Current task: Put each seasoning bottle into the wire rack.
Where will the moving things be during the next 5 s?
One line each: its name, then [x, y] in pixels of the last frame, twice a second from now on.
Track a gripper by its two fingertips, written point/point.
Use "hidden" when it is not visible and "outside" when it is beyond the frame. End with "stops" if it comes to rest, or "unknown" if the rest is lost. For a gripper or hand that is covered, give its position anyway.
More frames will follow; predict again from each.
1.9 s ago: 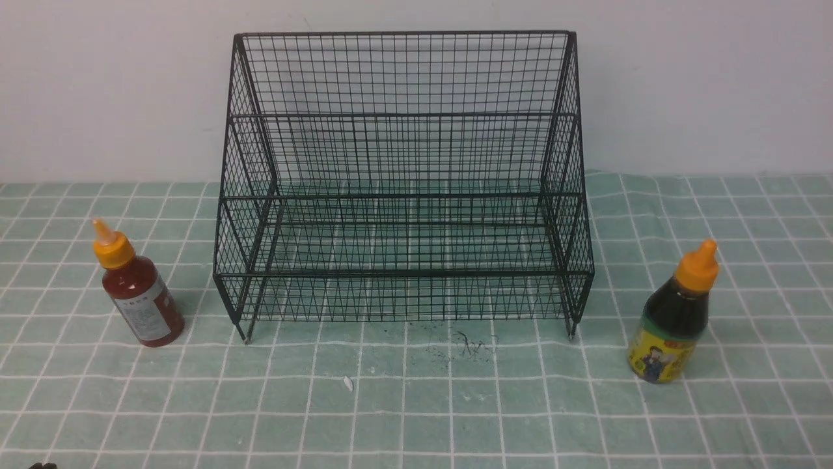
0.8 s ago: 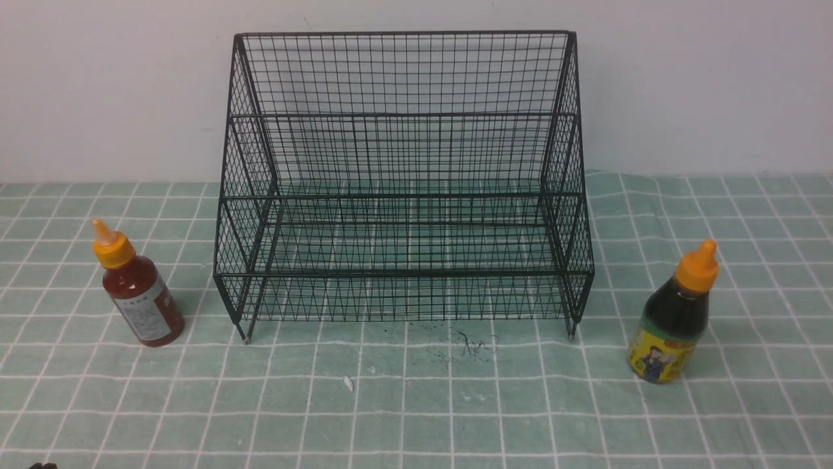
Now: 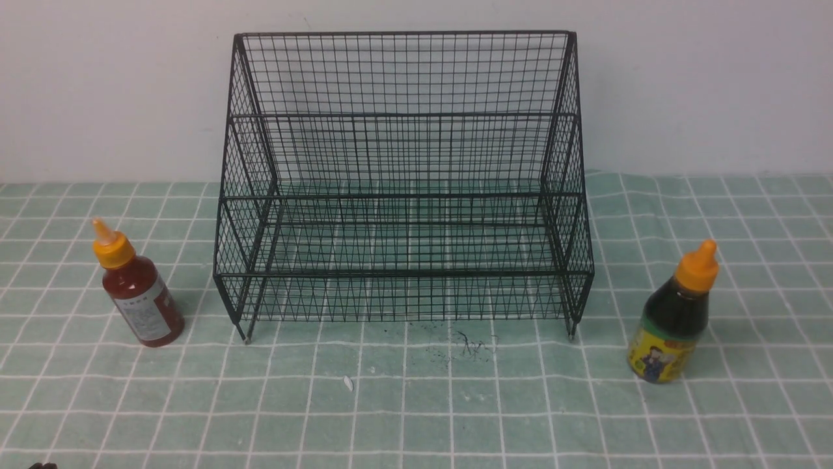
dark sauce bottle with yellow label: [673, 317] [673, 317] [674, 319] [675, 322] [562, 228] [523, 218] [509, 241] stops
robot's right gripper: outside outside [677, 243]/[745, 246] [672, 283]/[703, 279] [573, 162]/[607, 152] [510, 173]/[539, 161] [486, 204]/[532, 189] outside outside outside outside

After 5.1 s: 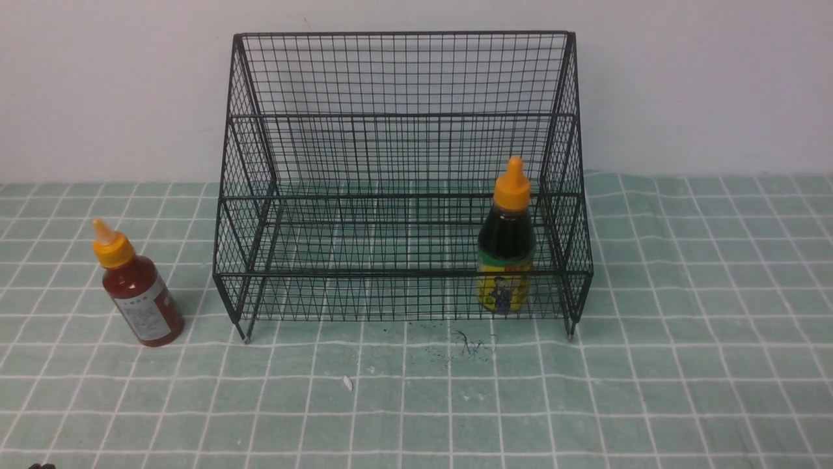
red chili sauce bottle: [138, 289] [138, 289] [138, 289] [138, 289] [138, 289] [138, 289] [138, 289] [138, 289] [114, 249] [145, 205] [268, 169]
robot's left gripper: outside outside outside outside outside [57, 322]/[57, 322] [88, 201]/[88, 201] [66, 216]/[117, 220] [99, 263]/[130, 266] [46, 74]/[85, 72] [232, 137]/[265, 141]

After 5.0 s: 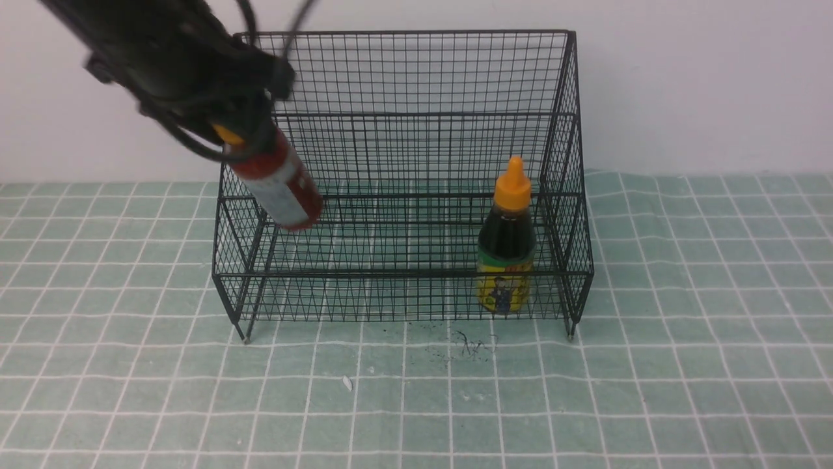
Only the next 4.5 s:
red chili sauce bottle: [268, 169] [310, 245] stops
robot's left gripper: [232, 137]/[265, 141] [293, 224]/[320, 231] [266, 168]/[308, 177] outside [3, 191]/[3, 191] outside outside outside stops

